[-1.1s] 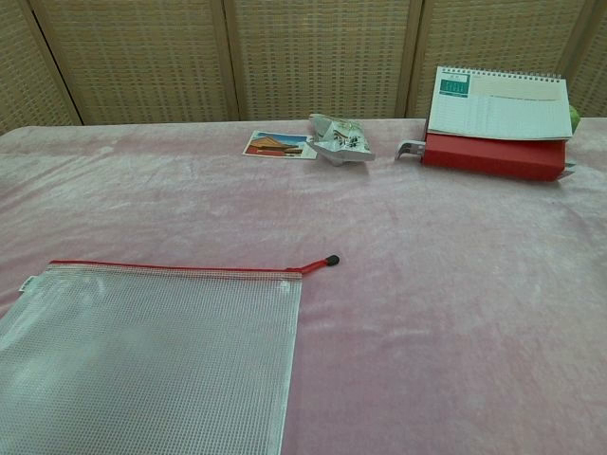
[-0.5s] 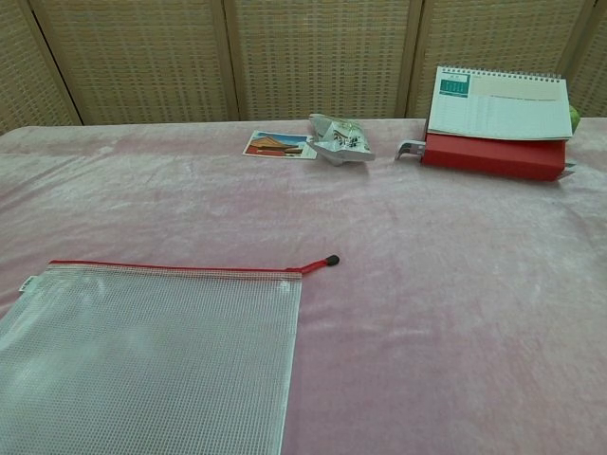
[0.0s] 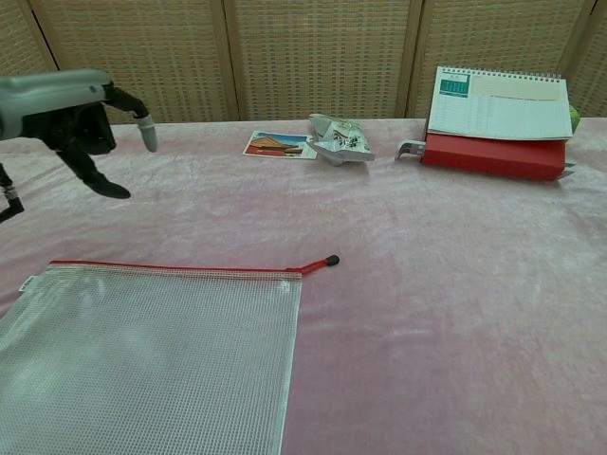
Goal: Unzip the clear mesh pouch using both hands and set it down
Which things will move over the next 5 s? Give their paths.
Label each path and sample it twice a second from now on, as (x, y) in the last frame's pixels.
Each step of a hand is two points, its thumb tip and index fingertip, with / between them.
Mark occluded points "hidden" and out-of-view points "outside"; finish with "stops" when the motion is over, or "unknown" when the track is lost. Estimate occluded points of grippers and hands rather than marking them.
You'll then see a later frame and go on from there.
clear mesh pouch with red zipper: (144, 361) (144, 361) (144, 361) (142, 364) (141, 366) (142, 365) (146, 360) (167, 334) (206, 282) (245, 264) (268, 263)
left robot hand: (127, 195)/(153, 149) (276, 240)/(286, 221) (304, 265)/(313, 247) (308, 273)/(316, 258) (308, 276)/(311, 263) (308, 273)/(309, 264) (306, 255)/(308, 248) (302, 181)/(302, 173) (298, 88)/(296, 79) (336, 68)/(333, 59) (368, 72)/(363, 62)
right robot hand: outside outside outside outside outside outside outside outside outside (500, 190)/(460, 145) (432, 166)/(407, 143)

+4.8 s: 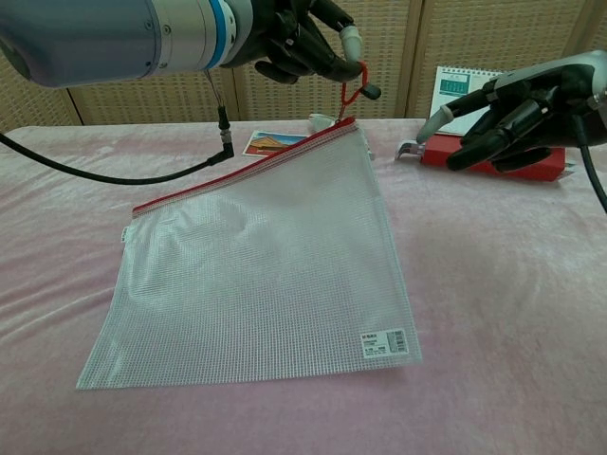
clear mesh pouch with red zipper: (261, 263) (280, 263) (283, 261) (295, 255) (316, 242) (330, 224) (350, 184) (374, 144) (407, 143) (423, 199) (420, 232)
left robot hand: (358, 70)/(355, 61) (381, 75)/(376, 64) (385, 71)/(379, 62) (387, 69)/(381, 60) (369, 75)/(363, 65) (320, 88)/(316, 79) (263, 94)/(259, 85) (203, 88)/(199, 79) (162, 83)/(157, 75) (152, 85)/(152, 37) (65, 86)/(61, 16)
right robot hand: (450, 164)/(418, 141) (405, 169)/(389, 146) (384, 165)/(379, 142) (372, 157)/(374, 140) (380, 140)/(381, 132) (393, 113)/(395, 106) (417, 61)/(420, 55) (461, 13)/(465, 8) (487, 7)/(492, 1) (500, 44)/(494, 12) outside

